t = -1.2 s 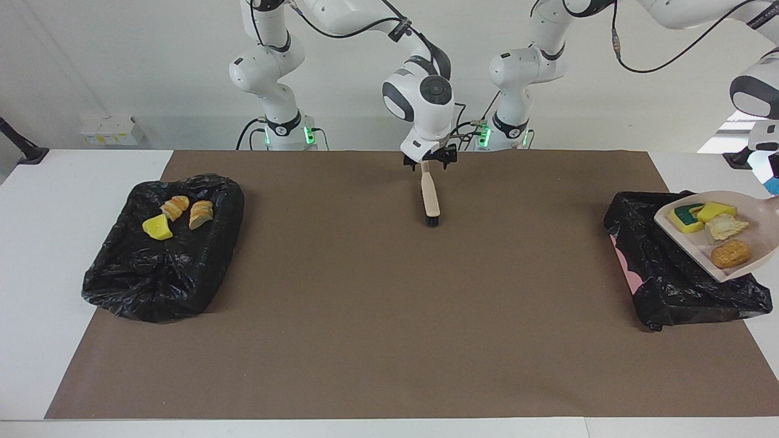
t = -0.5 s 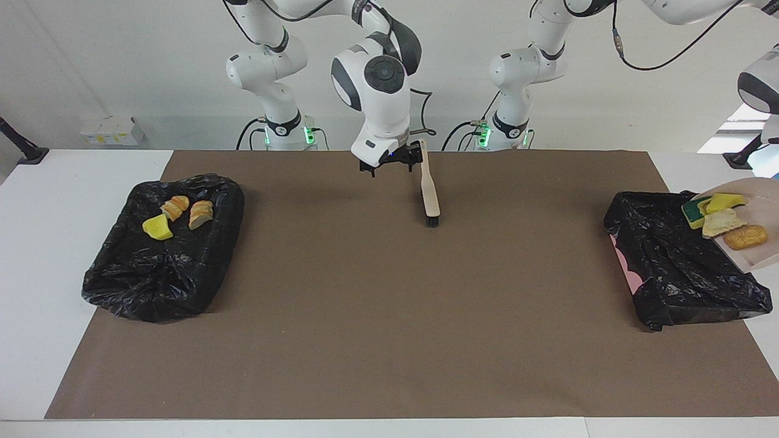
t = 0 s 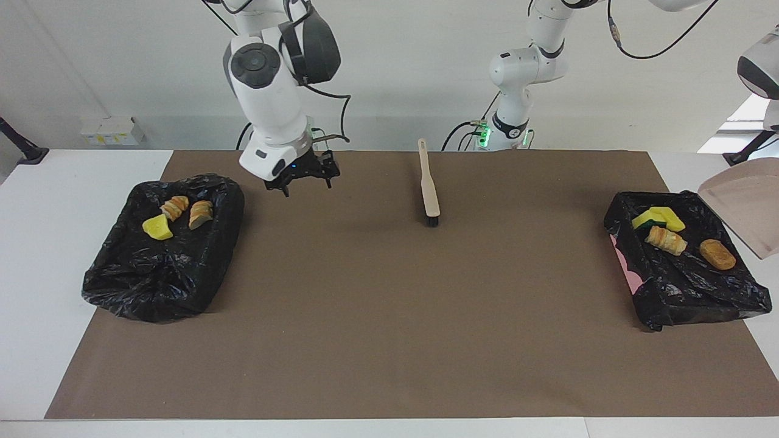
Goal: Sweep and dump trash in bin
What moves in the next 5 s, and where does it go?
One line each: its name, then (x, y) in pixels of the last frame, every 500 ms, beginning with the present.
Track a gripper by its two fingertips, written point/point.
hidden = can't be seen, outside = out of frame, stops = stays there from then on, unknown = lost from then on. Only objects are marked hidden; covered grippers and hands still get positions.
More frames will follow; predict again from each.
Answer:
beige dustpan: (755, 203) (701, 211) (644, 235) (577, 258) (505, 295) (486, 310) (460, 316) (449, 310) stops
robot's left gripper: outside (738, 167)/(751, 175) (644, 195)/(656, 201) (561, 210)/(573, 214) (484, 239)/(496, 240) (450, 264)/(461, 264) (432, 256)/(448, 257) (430, 251)/(463, 252) (517, 225)/(556, 226) (596, 185)/(641, 188) (611, 163)/(655, 167)
robot's right gripper: (265, 196)/(305, 191) (196, 192)/(239, 191) (179, 170)/(221, 171) (187, 171)/(228, 172) (186, 173)/(227, 174) (186, 173)/(228, 174) (186, 173)/(228, 174) (186, 173)/(227, 173) (196, 166)/(240, 166) stops

